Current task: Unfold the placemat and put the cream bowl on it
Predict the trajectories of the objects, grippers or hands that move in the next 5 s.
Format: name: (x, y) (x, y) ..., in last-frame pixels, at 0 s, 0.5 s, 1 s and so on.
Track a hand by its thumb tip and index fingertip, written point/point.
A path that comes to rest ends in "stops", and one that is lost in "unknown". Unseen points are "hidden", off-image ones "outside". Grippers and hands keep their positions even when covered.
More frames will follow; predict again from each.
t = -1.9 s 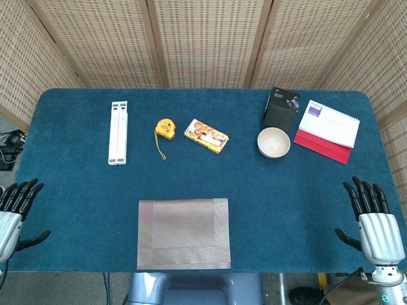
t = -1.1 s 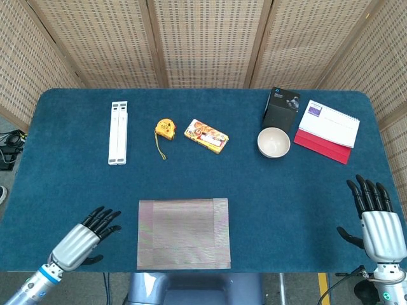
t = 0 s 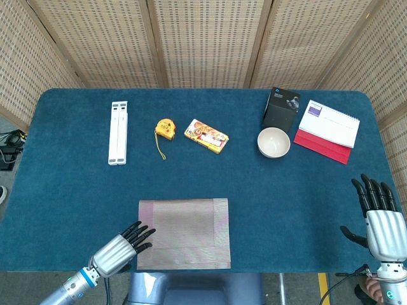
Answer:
grey-brown woven placemat: (184, 234) (184, 234) (184, 233) (185, 233) (185, 233) (185, 233) (184, 232) (182, 223) (184, 197) stops
left robot hand: (131, 266)/(152, 245) (135, 266)/(155, 247) (139, 263)/(156, 248) (141, 261)/(150, 254) (144, 260)/(146, 258) (148, 253)/(150, 252) (158, 221)/(161, 219) (160, 169)/(163, 166) (147, 134)/(146, 123) (137, 140)/(124, 99) (91, 161)/(82, 114)
right robot hand: (340, 227)/(352, 179) (342, 226)/(353, 179) (342, 227)/(353, 179) (341, 227)/(353, 180) (340, 227)/(352, 180) (339, 227)/(351, 180) (339, 226)/(351, 179) (341, 224)/(351, 178) (342, 221)/(352, 176) (337, 222)/(343, 177) (311, 228)/(304, 187)

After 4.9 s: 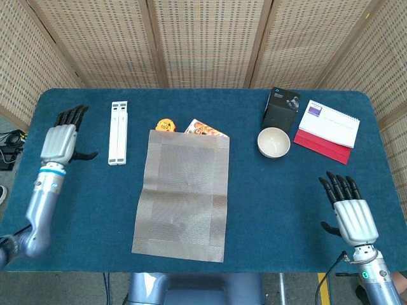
grey-brown woven placemat: (182, 196) (182, 196) (182, 196) (182, 196) (182, 196) (182, 195) (182, 195) (184, 199) (193, 198) (204, 193) (209, 193)
left robot hand: (98, 153)/(88, 106) (64, 194)/(58, 147) (69, 198)/(65, 151) (72, 201)/(69, 154) (72, 200)/(70, 154) (72, 200)/(69, 153) (73, 200)/(70, 154) (74, 201)/(71, 154) (75, 201)/(72, 155) (76, 202)/(74, 156) (82, 204)/(85, 159)
right robot hand: (321, 222)/(319, 178) (272, 250)/(245, 222) (236, 256)/(216, 240) (213, 260)/(197, 251) (209, 260)/(192, 251) (203, 257)/(187, 248) (200, 254)/(190, 247) (206, 251)/(200, 246) (225, 226)/(220, 221) (245, 191)/(240, 186) (251, 179)/(238, 163)

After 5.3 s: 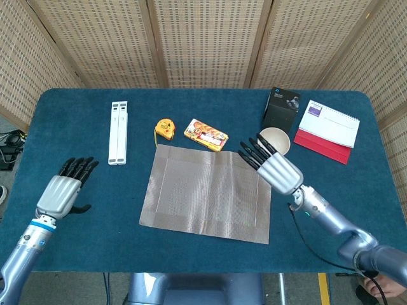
grey-brown woven placemat: (209, 193) (209, 193) (209, 193) (209, 193) (209, 193) (208, 193) (207, 195) (200, 200) (191, 207) (186, 208) (186, 208)
left robot hand: (90, 206)/(99, 162) (120, 216)/(141, 180) (135, 228)/(160, 195) (142, 226)/(166, 197) (146, 219)/(163, 200) (148, 214)/(155, 207) (144, 219)/(150, 214) (138, 231)/(144, 225) (128, 241)/(134, 236) (124, 245)/(142, 220) (104, 223)/(115, 180)
right robot hand: (262, 182)/(238, 151) (306, 208)/(296, 167) (310, 218)/(309, 176) (309, 218)/(310, 176) (308, 218)/(309, 176) (306, 219)/(307, 177) (305, 219)/(306, 177) (305, 220)/(306, 178) (305, 220)/(306, 178) (306, 220)/(308, 178) (305, 216)/(306, 174)

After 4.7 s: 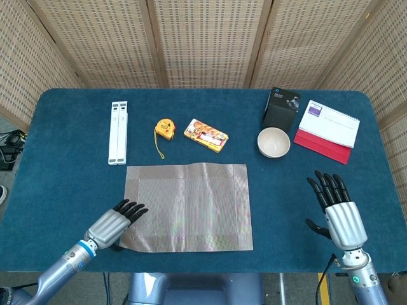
cream bowl: (273, 142) (273, 142) (273, 142) (273, 142) (273, 142) (267, 135) (243, 146) (195, 176) (179, 197) (184, 208) (185, 211)
left robot hand: (123, 247)/(148, 210) (91, 207)/(93, 160) (79, 196)/(74, 148) (77, 194)/(72, 146) (77, 192)/(71, 145) (78, 192)/(72, 145) (79, 193)/(74, 146) stops
right robot hand: (306, 220)/(308, 178) (304, 214)/(305, 172) (293, 188)/(288, 150) (280, 170)/(275, 143) (273, 158)/(272, 153) (270, 153)/(269, 148) (251, 164)/(249, 159) (209, 191)/(207, 187) (194, 209)/(192, 206) (201, 218)/(191, 209) (224, 215)/(203, 193)

